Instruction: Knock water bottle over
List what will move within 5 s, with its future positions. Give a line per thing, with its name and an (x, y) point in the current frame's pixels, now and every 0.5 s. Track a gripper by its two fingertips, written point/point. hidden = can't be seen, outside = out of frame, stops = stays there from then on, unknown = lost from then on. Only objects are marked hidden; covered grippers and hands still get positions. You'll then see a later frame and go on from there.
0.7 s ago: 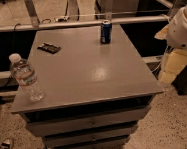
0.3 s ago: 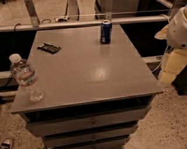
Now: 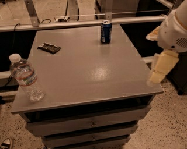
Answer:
clear plastic water bottle: (27, 79) (27, 79) (27, 79) (27, 79) (27, 79) (27, 79) (27, 79) (24, 80) (34, 72) (53, 63) (77, 56)
robot gripper with yellow fingers: (150, 84)/(146, 38) (115, 83)/(114, 40) (85, 85)/(87, 45) (62, 89)/(66, 50) (46, 93)/(51, 52) (32, 97)/(37, 54) (21, 100)/(25, 59) (13, 91)/(20, 67) (26, 80)/(32, 61) (46, 70)/(52, 52) (72, 63)/(75, 46)

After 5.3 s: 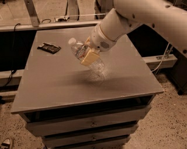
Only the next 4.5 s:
clear plastic water bottle: (87, 56) (92, 59) (93, 61) (88, 65) (84, 69) (88, 68) (88, 65) (87, 61) (87, 58) (87, 59)
robot gripper with yellow fingers: (82, 64)/(84, 46) (88, 67)/(87, 49) (88, 71)/(86, 53) (83, 75)/(81, 57) (79, 79)/(77, 59) (82, 86)/(75, 53) (83, 86)/(76, 51) (87, 84)/(81, 49) (98, 78)/(94, 46) (110, 71)/(107, 40)

